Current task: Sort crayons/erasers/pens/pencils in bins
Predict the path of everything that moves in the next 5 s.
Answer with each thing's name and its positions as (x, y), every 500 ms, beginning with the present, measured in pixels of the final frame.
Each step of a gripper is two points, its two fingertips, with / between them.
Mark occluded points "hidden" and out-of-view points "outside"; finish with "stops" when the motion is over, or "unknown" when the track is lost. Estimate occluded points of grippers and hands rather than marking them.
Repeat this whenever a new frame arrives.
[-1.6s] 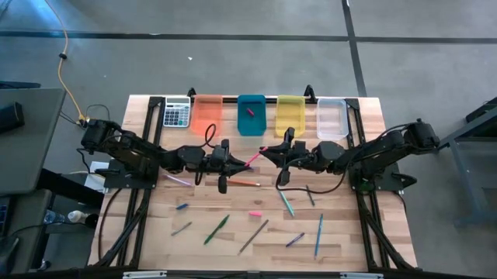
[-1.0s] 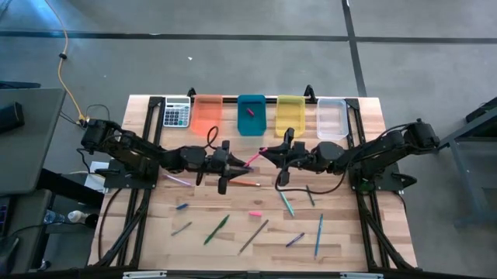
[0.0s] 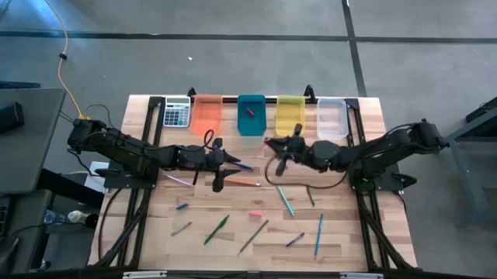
pink pencil: (263, 146) hidden hidden hidden hidden (334, 119) (332, 120) stops
robot's left gripper: (241, 162)/(241, 171) (241, 162)/(241, 171) (241, 162)/(241, 171) (241, 162)/(241, 171) (241, 162)/(241, 171) (241, 162)/(241, 171) (241, 162)/(241, 171) (241, 162)/(241, 171) (241, 160)/(241, 168) (241, 156)/(241, 157) (235, 140)/(235, 140)
robot's right gripper: (265, 139)/(265, 138) (296, 117)/(296, 117) (313, 100)/(313, 100) (322, 99)/(322, 99) (327, 103)/(327, 103) (326, 107)/(327, 106) (325, 107)/(326, 107) (324, 107)/(325, 107) (324, 107)/(327, 106) (307, 92)/(307, 92) (277, 97)/(277, 97)

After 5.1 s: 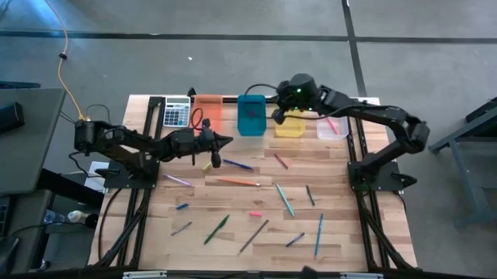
red crayon: (281, 161) (281, 161) (281, 161) (281, 161) (281, 161) (281, 161) (281, 161) (275, 162) (255, 160) (247, 156) (245, 156)
robot's left gripper: (233, 138)/(233, 138) (232, 136)/(232, 136) (232, 143)/(232, 143) (232, 150)/(232, 150) (232, 152)/(232, 152) (232, 152)/(232, 152) (231, 157)/(231, 157) (232, 160)/(232, 161) (236, 154)/(236, 159) (241, 149)/(241, 156) (243, 152)/(242, 159)
robot's right gripper: (271, 100)/(271, 100) (241, 112)/(241, 112) (237, 122)/(237, 122) (263, 135)/(263, 135) (283, 149)/(283, 149) (282, 163)/(285, 160) (283, 166)/(285, 163) (281, 165)/(281, 164) (254, 160)/(254, 160) (248, 159)/(249, 159) (248, 159)/(248, 159)

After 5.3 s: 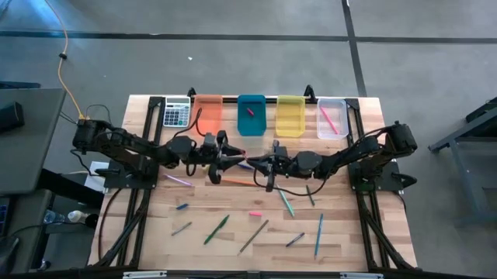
red crayon: (246, 157) (245, 157) (245, 151) hidden hidden hidden hidden (210, 114) stops
robot's left gripper: (245, 152)/(245, 158) (245, 155)/(245, 155) (244, 147)/(244, 148) (219, 115)/(219, 115) (205, 104)/(205, 105) (212, 107)/(212, 107) (212, 112)/(212, 112) (207, 108)/(210, 112) (198, 126)/(198, 127) (198, 167)/(198, 167) (194, 187)/(193, 188)

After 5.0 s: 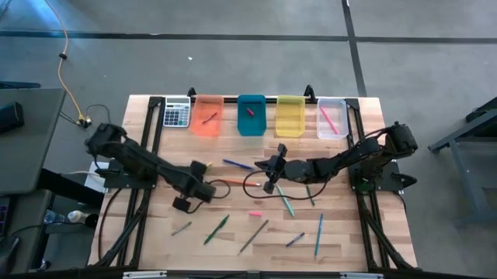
robot's left gripper: (194, 187)/(193, 188) (195, 183)/(193, 188) (190, 182)/(189, 185) (191, 184)/(190, 185) (202, 193)/(202, 193) (199, 190)/(198, 194) (199, 191)/(198, 195) (198, 194)/(198, 194) (210, 188)/(210, 188) (219, 177)/(219, 177) (234, 168)/(234, 168)
robot's right gripper: (255, 164)/(255, 164) (254, 166)/(254, 166) (254, 166)/(254, 166) (254, 166)/(254, 166) (254, 166)/(254, 166) (255, 166)/(255, 166) (255, 166)/(255, 166) (255, 166)/(255, 166) (257, 168)/(257, 168) (263, 171)/(263, 171) (247, 180)/(248, 171)

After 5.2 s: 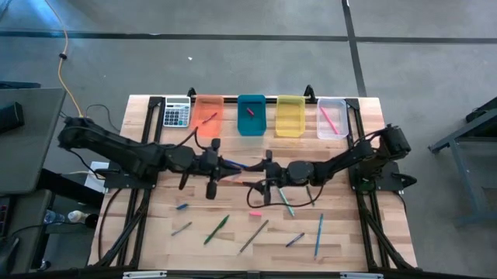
lavender pen: (235, 175) (235, 175) (235, 176) (238, 169) (242, 159) hidden hidden hidden (283, 119) stops
robot's left gripper: (241, 171)/(241, 171) (245, 172)/(245, 173) (245, 172)/(245, 173) (238, 156)/(237, 162) (231, 152)/(231, 152) (222, 131)/(222, 131) (219, 127)/(219, 127) (219, 127)/(219, 127) (220, 129)/(220, 130) (221, 136)/(221, 136) (223, 145)/(223, 145)
robot's right gripper: (242, 183)/(243, 171) (235, 184)/(236, 172) (235, 179)/(236, 178) (236, 172)/(236, 171) (257, 136)/(258, 135) (284, 110)/(285, 109) (292, 110)/(293, 109) (289, 110)/(290, 109) (288, 108)/(290, 107) (284, 108)/(286, 107) (257, 105)/(257, 105)

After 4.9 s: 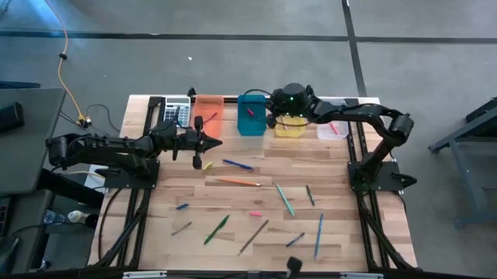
robot's left gripper: (222, 143)/(222, 143) (223, 150)/(223, 150) (224, 151)/(224, 151) (225, 150)/(225, 150) (225, 150)/(225, 150) (225, 151)/(225, 151) (224, 154)/(224, 154) (220, 151)/(221, 154) (219, 149)/(220, 153) (208, 157)/(210, 163) (208, 158)/(212, 166)
robot's right gripper: (262, 105)/(263, 105) (250, 107)/(250, 107) (259, 123)/(259, 123) (258, 131)/(258, 131) (258, 137)/(258, 137) (265, 146)/(265, 146) (274, 154)/(274, 154) (276, 154)/(276, 154) (275, 151)/(275, 151) (275, 146)/(275, 146) (276, 145)/(276, 145)

